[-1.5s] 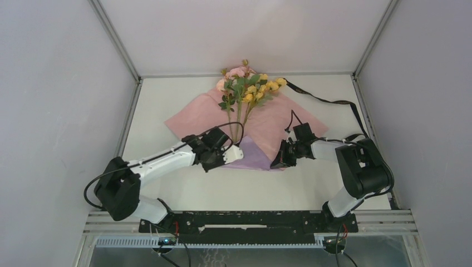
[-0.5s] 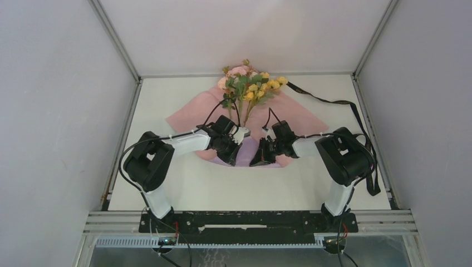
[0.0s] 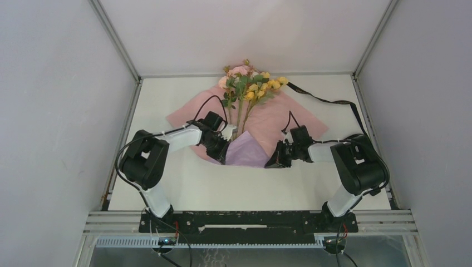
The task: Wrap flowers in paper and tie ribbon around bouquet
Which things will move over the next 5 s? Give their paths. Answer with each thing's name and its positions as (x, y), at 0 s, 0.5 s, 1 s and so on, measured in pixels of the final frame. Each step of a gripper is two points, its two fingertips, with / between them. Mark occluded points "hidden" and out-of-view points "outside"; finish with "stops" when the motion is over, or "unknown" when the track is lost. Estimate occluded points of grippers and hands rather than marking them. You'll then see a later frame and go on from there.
pink and purple wrapping paper: (246, 127) (246, 127) (246, 127) (246, 127) (246, 127) (246, 127) (243, 126) (229, 125) (226, 124) (224, 123) (222, 122)
robot's left gripper: (224, 163)/(224, 163) (208, 163)/(208, 164) (208, 154)/(211, 156) (241, 146)/(245, 149) (243, 149)/(247, 151) (243, 148)/(247, 151) (243, 148)/(247, 151) (243, 147)/(247, 148) (244, 145)/(248, 145) (237, 139)/(245, 136) (230, 134)/(238, 131)
robot's right gripper: (266, 166)/(266, 166) (268, 167)/(268, 167) (269, 168)/(269, 168) (271, 167)/(271, 167) (297, 144)/(304, 150) (293, 148)/(297, 153) (291, 147)/(291, 147) (266, 128)/(266, 128) (244, 133)/(244, 133) (241, 134)/(241, 134) (238, 132)/(238, 132)

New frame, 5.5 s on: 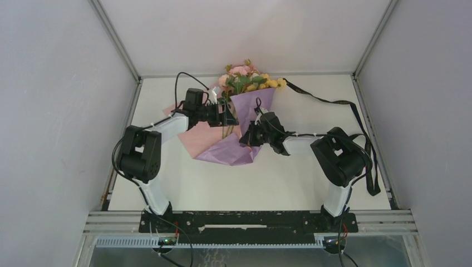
pink and purple wrapping paper: (222, 122) (222, 123) (221, 122) (217, 121) (212, 120) (209, 119) (214, 125) (219, 131) (220, 134) (217, 133) (213, 133)
pink and yellow flowers: (246, 97) (245, 97) (243, 97) (239, 96) (236, 96) (235, 96) (237, 98) (240, 101) (240, 103) (236, 102) (230, 101)
robot's left gripper: (229, 125)/(239, 124) (236, 124)/(243, 124) (230, 120)/(230, 120) (214, 125)/(214, 125) (213, 125)/(213, 125) (213, 125)/(213, 125) (213, 125)/(213, 125) (235, 132)/(235, 132) (230, 129)/(230, 129) (221, 132)/(221, 132) (219, 131)/(219, 131)
robot's right gripper: (240, 141)/(240, 141) (238, 144)/(238, 144) (237, 144)/(242, 143) (235, 149)/(239, 147) (218, 155)/(224, 152) (221, 151)/(234, 153) (230, 143)/(230, 143) (266, 144)/(268, 144) (257, 156)/(259, 155) (249, 167)/(250, 167) (259, 171)/(260, 171)

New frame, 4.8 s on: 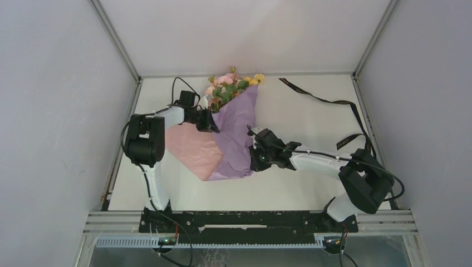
robot's right gripper: (252, 168)/(253, 168) (253, 162)/(254, 161) (258, 173)/(259, 173) (247, 130)/(248, 130) (264, 146)/(264, 146) (247, 113)/(248, 113) (258, 91)/(258, 91) (261, 100)/(261, 100) (259, 108)/(259, 108) (263, 118)/(263, 118) (258, 136)/(258, 136)

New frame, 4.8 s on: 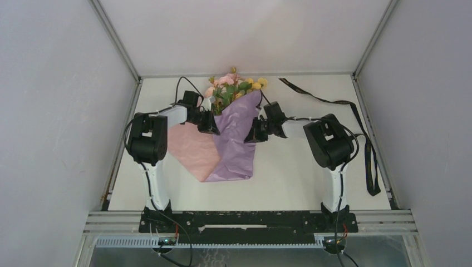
pink and purple wrapping paper: (215, 134) (215, 134) (215, 134) (215, 135) (215, 135) (214, 135) (214, 135) (219, 135) (227, 135) (232, 135) (237, 134)
robot's left gripper: (220, 134)/(220, 134) (220, 134)/(220, 134) (220, 134)/(220, 134) (219, 135)/(219, 135) (219, 134)/(219, 134) (189, 130)/(205, 129) (159, 140)/(174, 132) (189, 137)/(195, 132) (200, 129)/(200, 129) (234, 118)/(234, 118) (237, 127)/(237, 127)
robot's right gripper: (246, 141)/(246, 141) (269, 132)/(269, 132) (248, 172)/(248, 172) (256, 166)/(256, 166) (225, 146)/(225, 146) (228, 148)/(228, 148) (227, 149)/(227, 149) (227, 149)/(227, 149) (227, 149)/(227, 149) (228, 151)/(228, 151) (232, 143)/(232, 143)

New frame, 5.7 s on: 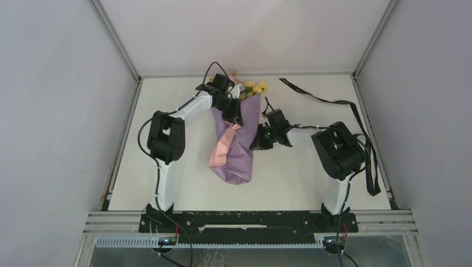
pink and purple wrapping paper: (236, 138) (236, 139) (237, 140) (237, 140) (237, 140) (240, 138) (244, 135) (248, 132) stops
pink and yellow flowers: (237, 106) (249, 107) stops
robot's left gripper: (244, 126)/(244, 126) (250, 129)/(250, 129) (251, 131)/(251, 131) (251, 131)/(251, 131) (249, 131)/(251, 131) (233, 112)/(246, 118) (229, 136)/(231, 138) (236, 143)/(244, 155) (242, 152)/(246, 159) (245, 155)/(245, 155) (246, 155)/(246, 155)
robot's right gripper: (250, 148)/(250, 148) (244, 150)/(244, 150) (242, 135)/(249, 137) (237, 133)/(244, 136) (243, 136)/(243, 136) (247, 136)/(247, 136) (255, 136)/(255, 136) (260, 134)/(260, 134) (261, 135)/(261, 135) (264, 139)/(270, 142) (255, 161)/(255, 161)

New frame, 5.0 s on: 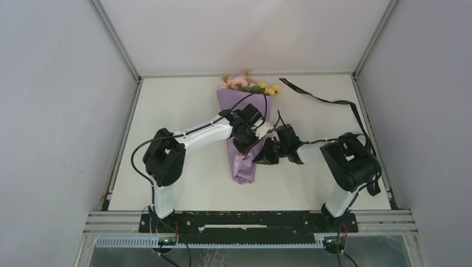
pink and purple wrapping paper: (246, 131) (246, 129) (246, 128) (246, 128) (247, 128) (251, 126) (252, 127) (255, 128) (253, 128) (245, 131) (240, 133)
robot's left gripper: (246, 155)/(246, 155) (245, 156)/(245, 156) (246, 156)/(246, 156) (246, 156)/(246, 156) (250, 151)/(253, 156) (252, 151)/(258, 165) (261, 159)/(265, 166) (267, 165)/(268, 167) (266, 163)/(266, 164) (252, 162)/(252, 162) (242, 168)/(242, 168)
robot's right gripper: (253, 161)/(254, 162) (257, 154)/(260, 157) (267, 128)/(271, 132) (255, 122)/(261, 127) (264, 125)/(264, 125) (267, 124)/(267, 124) (268, 127)/(268, 127) (273, 122)/(277, 126) (283, 153)/(286, 155) (258, 163)/(258, 163) (252, 161)/(253, 163)

